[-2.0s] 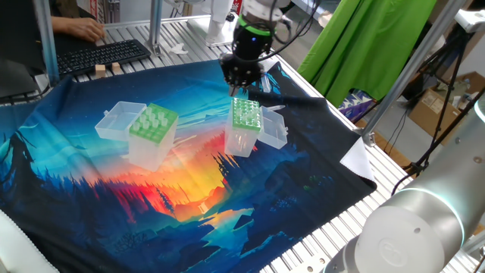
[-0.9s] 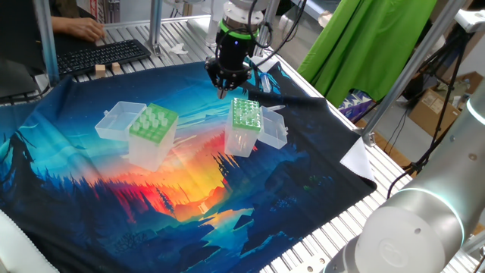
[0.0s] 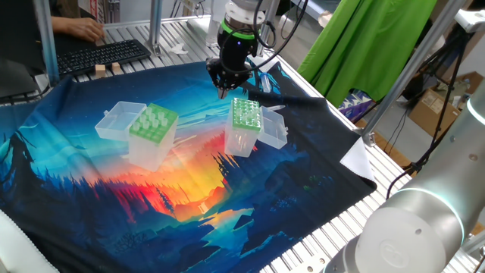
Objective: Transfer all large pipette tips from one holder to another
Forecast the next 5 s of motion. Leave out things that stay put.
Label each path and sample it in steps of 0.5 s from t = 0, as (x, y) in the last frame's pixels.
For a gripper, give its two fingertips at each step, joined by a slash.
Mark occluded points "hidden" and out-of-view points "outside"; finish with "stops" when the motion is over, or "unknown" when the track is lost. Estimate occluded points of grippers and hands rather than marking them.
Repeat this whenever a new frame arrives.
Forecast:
gripper: (220, 97)/(220, 97) (220, 97)/(221, 97) (206, 97)/(213, 98) (191, 97)/(198, 99) (180, 100)/(187, 102) (173, 103)/(180, 105) (166, 104)/(173, 106) stops

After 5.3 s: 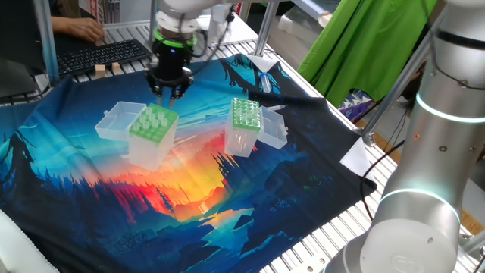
large clear pipette tip: (148, 130) (148, 130) (148, 130) (148, 130) (148, 130) (148, 130) (148, 130) (148, 129) (148, 122) (150, 111) (153, 97)
gripper: (165, 104)/(166, 105) (147, 102)/(155, 103) (145, 105)/(152, 106) (144, 106)/(152, 107) (144, 107)/(151, 108) (146, 110)/(153, 111) (146, 112)/(153, 113) (147, 112)/(151, 112) (148, 106)/(151, 106) (150, 98)/(154, 98) (152, 85)/(156, 86)

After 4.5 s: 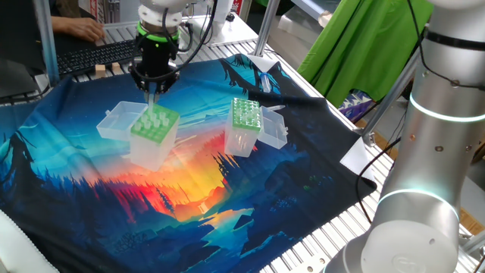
large clear pipette tip: (150, 111) (153, 97) (156, 83) (160, 74) (170, 68) (183, 65) (185, 63) stops
gripper: (149, 100)/(153, 100) (152, 89)/(156, 90) (153, 76)/(157, 77) (157, 64)/(162, 64) (166, 56)/(170, 57) (180, 55)/(184, 55) (185, 53)/(189, 53) stops

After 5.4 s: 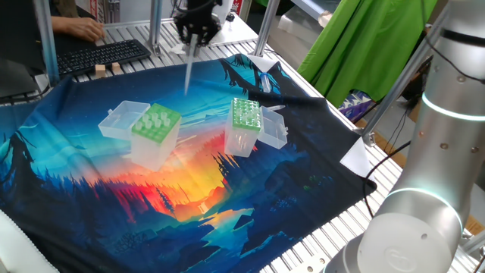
large clear pipette tip: (190, 64) (211, 67) (235, 70) (248, 75) (255, 84) (253, 88) stops
gripper: (189, 55)/(193, 56) (213, 56)/(217, 57) (239, 61)/(242, 61) (256, 65)/(259, 65) (257, 70)/(261, 70) (256, 76)/(259, 76) stops

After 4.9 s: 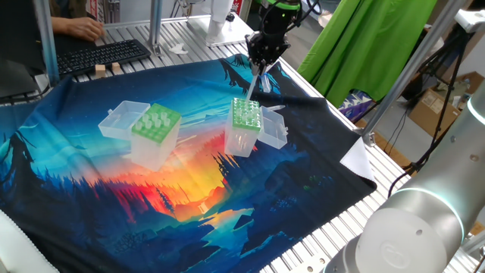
large clear pipette tip: (252, 86) (250, 90) (250, 92) (250, 93) (243, 116) (242, 122) stops
gripper: (254, 74)/(258, 74) (253, 77)/(256, 77) (252, 79)/(256, 79) (252, 80)/(255, 80) (248, 80)/(258, 80) (243, 79)/(246, 80) (224, 84)/(224, 84) (202, 83)/(202, 83) (191, 84)/(191, 84) stops

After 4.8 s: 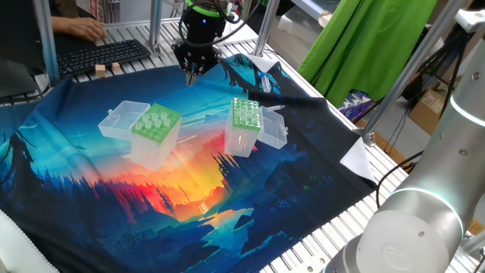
gripper: (189, 84)/(189, 84) (189, 84)/(189, 84) (189, 84)/(189, 84) (187, 84)/(187, 84) (175, 83)/(176, 84) (165, 88)/(172, 89) (162, 92)/(169, 94) (160, 97)/(168, 100) (156, 100)/(170, 105) (156, 103)/(170, 108) (157, 107)/(171, 112)

